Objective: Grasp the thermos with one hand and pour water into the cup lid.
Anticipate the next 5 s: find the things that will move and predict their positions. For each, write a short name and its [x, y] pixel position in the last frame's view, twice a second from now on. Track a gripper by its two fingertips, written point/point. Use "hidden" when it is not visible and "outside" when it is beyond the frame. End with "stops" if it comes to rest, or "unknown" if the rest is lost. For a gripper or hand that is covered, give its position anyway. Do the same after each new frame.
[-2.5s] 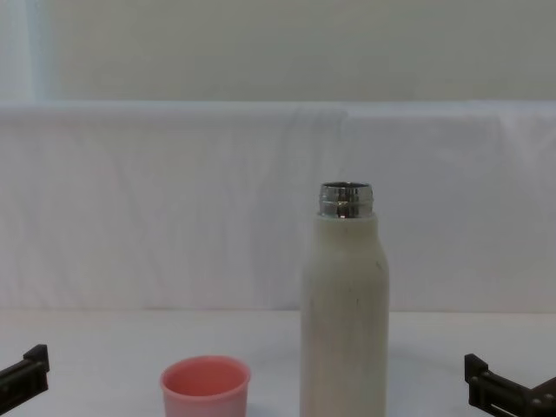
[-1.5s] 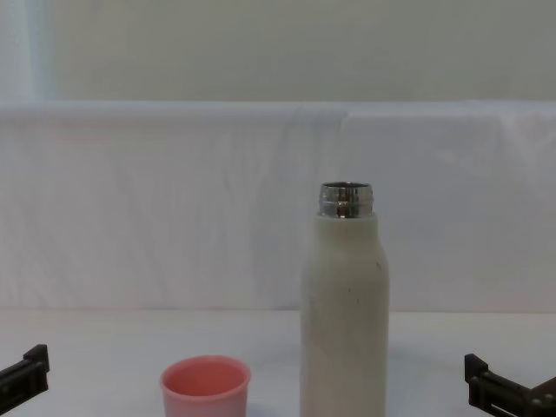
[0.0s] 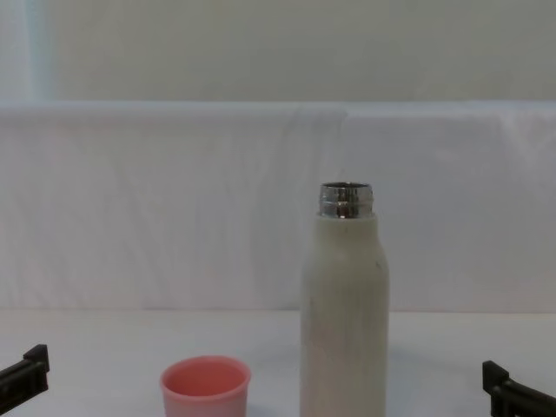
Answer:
robot's right gripper: [485, 361]/outside [473, 395]/outside [436, 381]/[512, 352] [382, 367]/[456, 341] [352, 352]/[426, 331] [333, 347]/[406, 327] [322, 345]/[396, 326] [311, 342]/[384, 323] [305, 335]/[378, 316] stops

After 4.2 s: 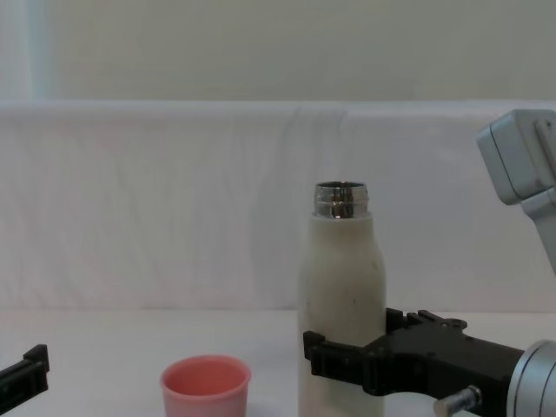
white thermos bottle: [341, 314] [344, 313] [346, 313] [343, 313] [340, 313] [339, 313] [339, 312] [347, 309] [365, 303] [380, 301] [380, 311]
robot's right gripper: [305, 335]/[378, 316] [307, 334]/[379, 316] [308, 337]/[379, 320] [301, 337]/[372, 321] [294, 333]/[365, 318] [291, 335]/[362, 321] [291, 335]/[361, 321] [293, 335]/[360, 321] [307, 327]/[375, 313] [337, 316]/[406, 285] [340, 337]/[402, 285]

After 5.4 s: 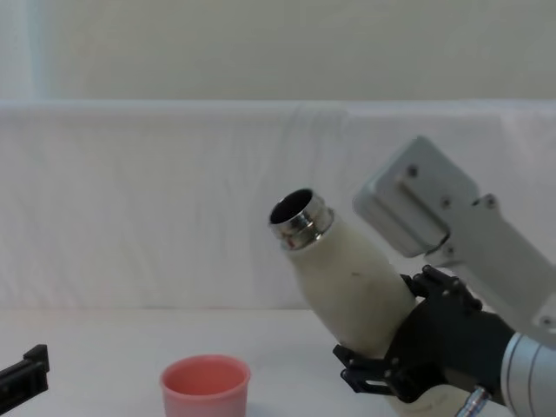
white thermos bottle: [371, 318] [361, 331] [357, 337] [349, 341] [343, 341] [343, 343] [344, 339] [346, 334] [346, 331] [345, 327] [344, 324]
robot's right gripper: [337, 346]/[392, 283] [331, 359]/[377, 290] [337, 372]/[374, 297] [332, 377]/[362, 299] [328, 377]/[351, 297] [331, 382]/[349, 301] [334, 378]/[348, 297] [337, 372]/[348, 291] [338, 368]/[347, 287] [338, 364]/[345, 283] [338, 360]/[343, 278]

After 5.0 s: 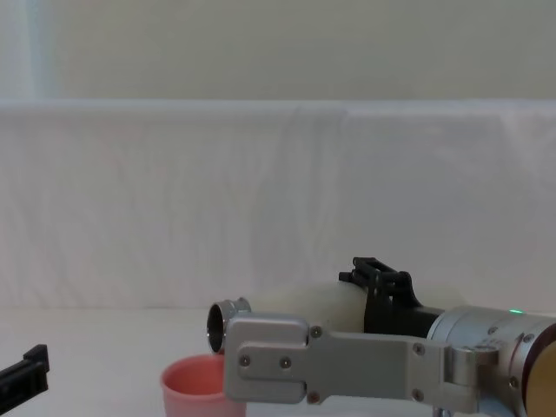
white thermos bottle: [344, 324] [344, 324] [342, 322] [341, 320] [339, 319] [338, 317] [338, 315] [337, 316] [336, 320] [332, 319] [332, 317]
robot's right gripper: [338, 359]/[343, 278] [339, 358]/[342, 277] [338, 354]/[339, 273] [337, 352]/[337, 272] [335, 352]/[335, 271] [334, 350]/[333, 269] [336, 347]/[335, 267] [335, 348]/[333, 268] [334, 352]/[330, 272] [331, 350]/[327, 270] [331, 349]/[326, 269]

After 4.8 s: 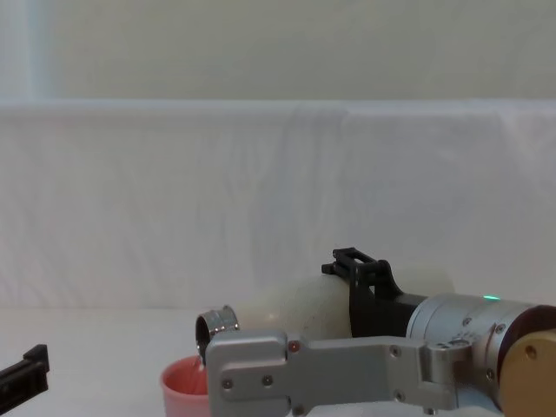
white thermos bottle: [331, 318] [333, 316] [336, 314] [365, 296] [421, 266] [432, 260] [422, 264] [388, 280] [361, 289] [344, 297] [343, 303]
robot's right gripper: [330, 350]/[326, 270] [332, 349]/[327, 269] [334, 348]/[332, 268] [351, 332]/[366, 252] [397, 298]/[435, 222] [409, 285]/[465, 219] [379, 286]/[444, 240] [337, 298]/[402, 269] [307, 306]/[372, 286] [296, 320]/[362, 301] [293, 330]/[359, 311]

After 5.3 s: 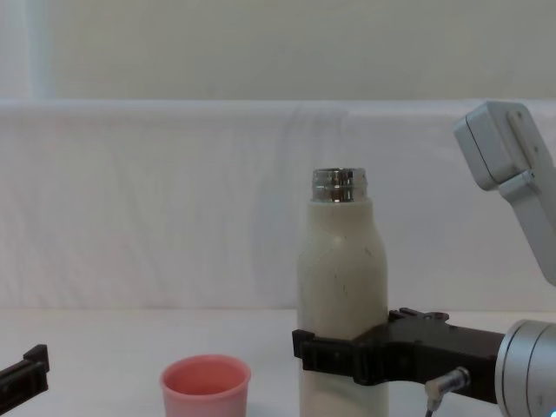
robot's right gripper: [295, 334]/[361, 316] [298, 343]/[363, 325] [298, 349]/[364, 331] [299, 350]/[364, 332] [298, 351]/[366, 333] [298, 351]/[366, 332] [300, 353]/[368, 333] [319, 354]/[388, 334] [354, 372]/[425, 347] [400, 403]/[472, 376] [401, 404]/[473, 377]

